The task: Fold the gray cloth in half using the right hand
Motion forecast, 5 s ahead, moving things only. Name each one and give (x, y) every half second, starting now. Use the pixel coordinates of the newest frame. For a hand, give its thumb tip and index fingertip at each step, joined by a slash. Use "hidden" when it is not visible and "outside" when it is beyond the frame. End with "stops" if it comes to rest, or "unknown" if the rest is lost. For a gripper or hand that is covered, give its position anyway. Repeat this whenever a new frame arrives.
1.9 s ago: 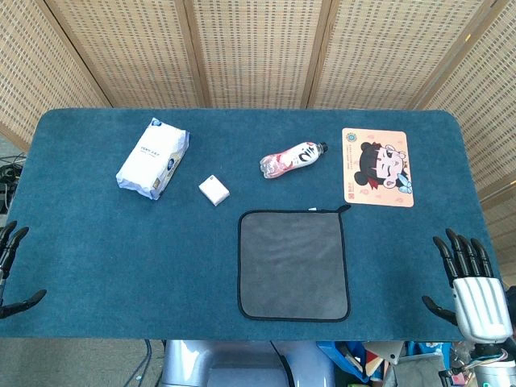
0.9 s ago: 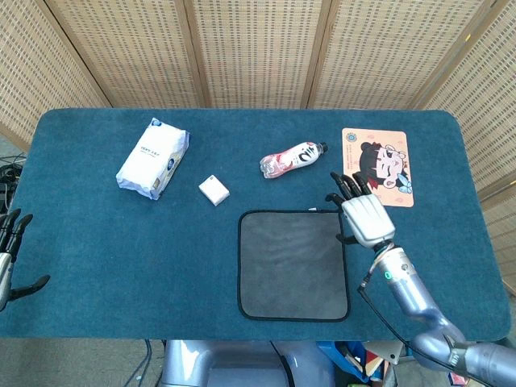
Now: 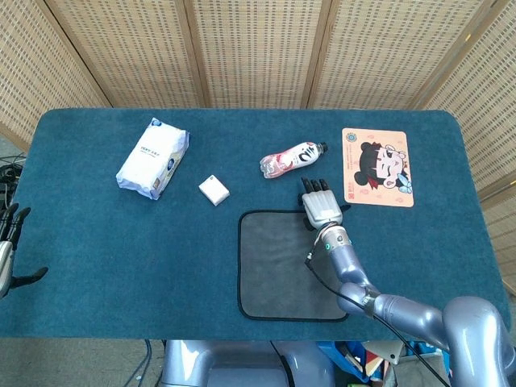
gray cloth with green underside: (293, 265) (293, 265) (293, 265) (293, 266) (293, 270) (293, 277) (294, 284) (294, 286) (295, 289) stops
left robot hand: (48, 268)/(31, 208) (48, 268)/(31, 208) (48, 268)/(31, 209) (48, 268)/(32, 209) (51, 270)/(35, 210) (54, 273)/(40, 212) (56, 274)/(43, 214) stops
right robot hand: (307, 216)/(300, 202) (312, 217)/(306, 204) (311, 216)/(306, 207) (311, 217)/(306, 208) (313, 228)/(307, 219) (312, 248)/(305, 240) (314, 262)/(308, 255) (316, 274)/(310, 267) (316, 287)/(310, 280) (314, 298)/(308, 292) (313, 306)/(305, 296)

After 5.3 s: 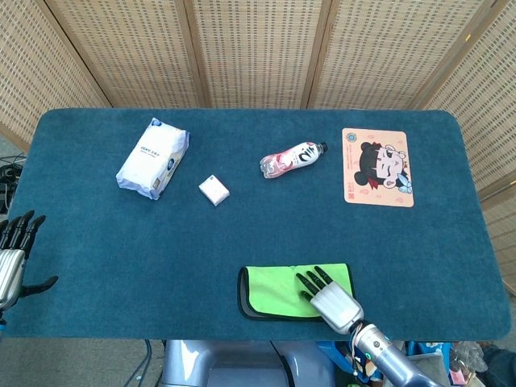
right robot hand: (312, 308)/(301, 293) (297, 313)/(279, 293) (275, 307)/(264, 299) (267, 303)/(258, 295) (263, 305)/(254, 296) (261, 306)/(253, 298) (260, 308)/(252, 302) (259, 310)/(252, 304) (260, 309)/(253, 304) (258, 315)/(251, 309) (254, 321)/(240, 309)

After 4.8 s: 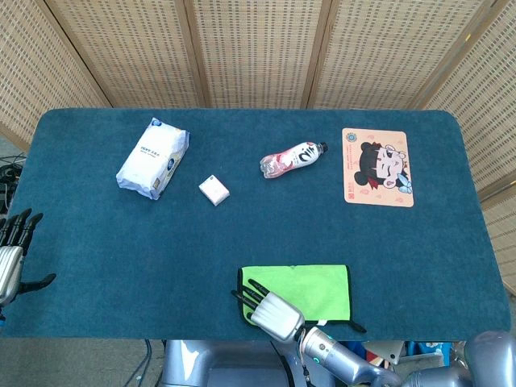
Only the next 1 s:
right robot hand: (255, 321)/(248, 315) (253, 321)/(228, 301) (304, 282)/(275, 245)

